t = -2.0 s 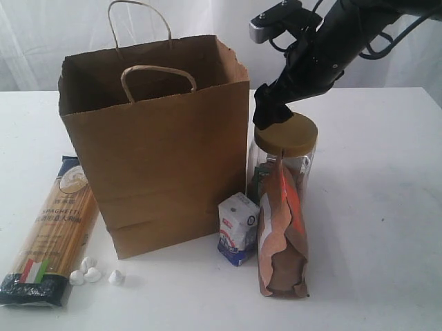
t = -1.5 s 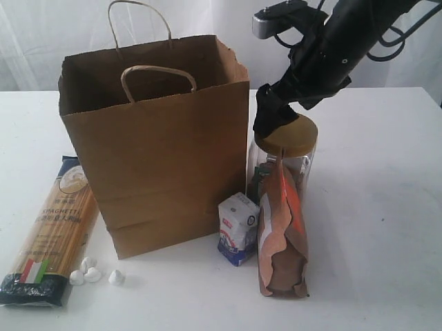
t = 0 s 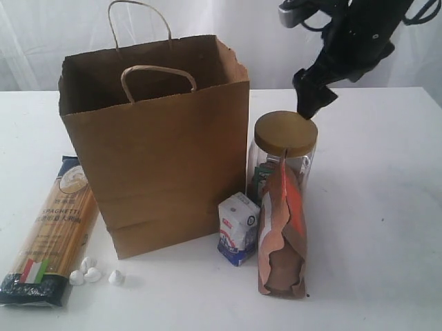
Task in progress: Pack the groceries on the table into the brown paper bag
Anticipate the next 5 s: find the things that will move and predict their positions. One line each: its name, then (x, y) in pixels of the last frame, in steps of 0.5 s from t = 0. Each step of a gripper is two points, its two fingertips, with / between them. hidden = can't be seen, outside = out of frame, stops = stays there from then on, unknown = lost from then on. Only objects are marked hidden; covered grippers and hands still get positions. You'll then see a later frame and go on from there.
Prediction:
clear jar with gold lid: (282, 168) (282, 168) (282, 168) (284, 171) (293, 188) (300, 201) (300, 201) (308, 200) (343, 197) (360, 209) (362, 220)
brown pouch with orange label: (282, 233) (282, 233) (282, 233) (282, 236) (280, 251) (278, 263) stops
robot's right gripper: (303, 117)/(347, 82) (373, 111)/(405, 119) (320, 71)/(345, 94) (283, 76)/(304, 96) (274, 113)/(284, 118) (321, 147)/(331, 147) (264, 118)/(271, 117) (251, 165)/(251, 165) (313, 143)/(313, 143) (351, 134)/(351, 134) (390, 133)/(390, 133)

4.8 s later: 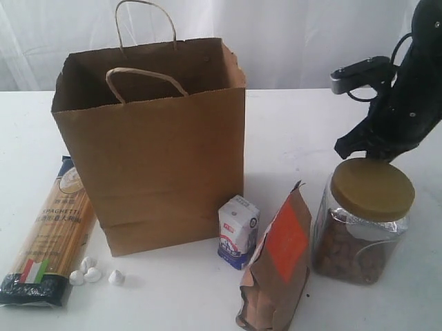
clear jar with gold lid: (363, 221) (360, 219) (347, 204) (328, 181) (326, 177) (326, 177) (326, 177) (326, 177) (326, 177) (326, 177) (321, 170)
robot's right gripper: (371, 165)/(372, 165) (360, 217)/(360, 217) (331, 267)/(331, 267) (304, 190)/(304, 189) (390, 143)/(391, 143) (384, 242)/(386, 241) (346, 255)/(396, 227) (340, 235)/(387, 200) (331, 228)/(375, 198) (319, 198)/(360, 169) (301, 200)/(336, 176)

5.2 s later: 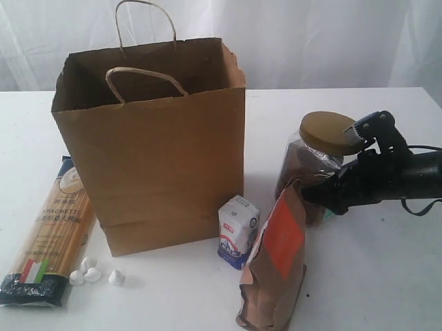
clear jar with gold lid: (319, 168) (333, 144) (376, 70) (362, 0) (135, 0) (128, 36) (142, 43) (142, 43) (141, 52) (159, 124) (162, 138)
robot's right gripper: (304, 196)/(333, 178) (316, 169)/(351, 152) (353, 100)/(402, 81) outside outside (118, 40)/(161, 27) (132, 62)/(173, 41) (135, 64)/(175, 42) (132, 62)/(177, 42) (131, 57)/(177, 38) outside

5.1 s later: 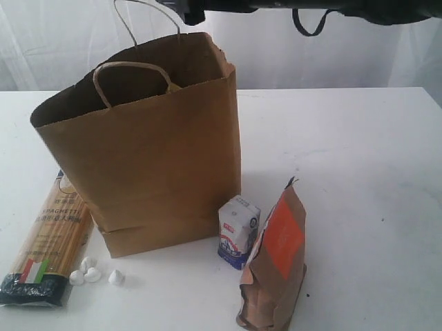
brown pouch with orange label: (275, 261) (275, 261) (275, 261) (275, 261) (275, 261) (275, 261) (275, 261) (279, 257) (285, 251) (287, 249) (286, 253)
small white and blue milk carton: (238, 232) (238, 232) (238, 232) (238, 232) (238, 232) (238, 232) (238, 232) (235, 233) (229, 234) stops
robot's right gripper: outside outside outside (312, 171)/(312, 171) (251, 173)/(251, 173) (247, 205)/(276, 195) (237, 218)/(290, 214) (253, 218)/(283, 216) (277, 210)/(277, 210) (325, 151)/(326, 151) (248, 221)/(306, 201)

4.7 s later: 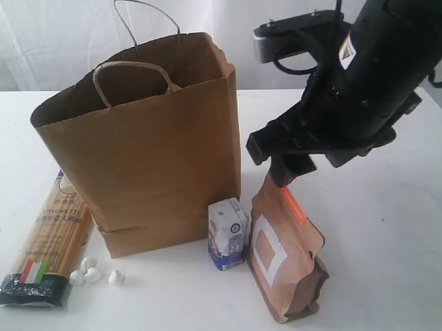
brown pouch with orange label: (286, 250) (285, 255) (280, 259) (281, 243) (308, 132) hidden (155, 24) (142, 51) (140, 72) (149, 108) (147, 125)
small white and blue milk carton: (227, 234) (227, 234) (225, 235) (221, 236) (211, 239) stops
robot's right gripper: (283, 176)/(328, 160) (246, 240)/(301, 219) (254, 256)/(294, 239) (253, 239)/(281, 230) (298, 140)/(335, 137) outside (162, 11)/(190, 16) (143, 33)/(167, 38) (142, 49)/(164, 52) (136, 53)/(168, 55) (142, 35)/(174, 32)

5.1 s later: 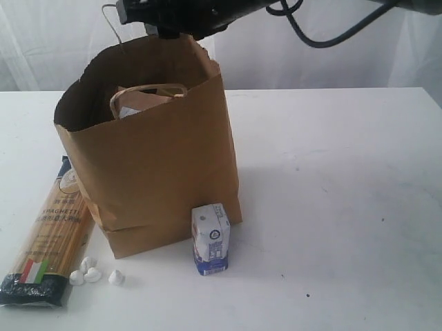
small white and blue milk carton: (211, 239) (211, 239) (211, 239) (211, 239) (211, 239) (211, 239) (211, 239) (210, 239) (209, 240) (194, 229) (178, 218)
robot's right gripper: (146, 24)/(177, 20) (352, 63)/(354, 61) (389, 250)/(392, 249) outside (239, 299)/(275, 297) (203, 257)/(233, 239) (196, 228)/(239, 205) (182, 233)/(223, 207) (183, 242)/(221, 218) (187, 245)/(215, 226) (178, 238)/(207, 217)

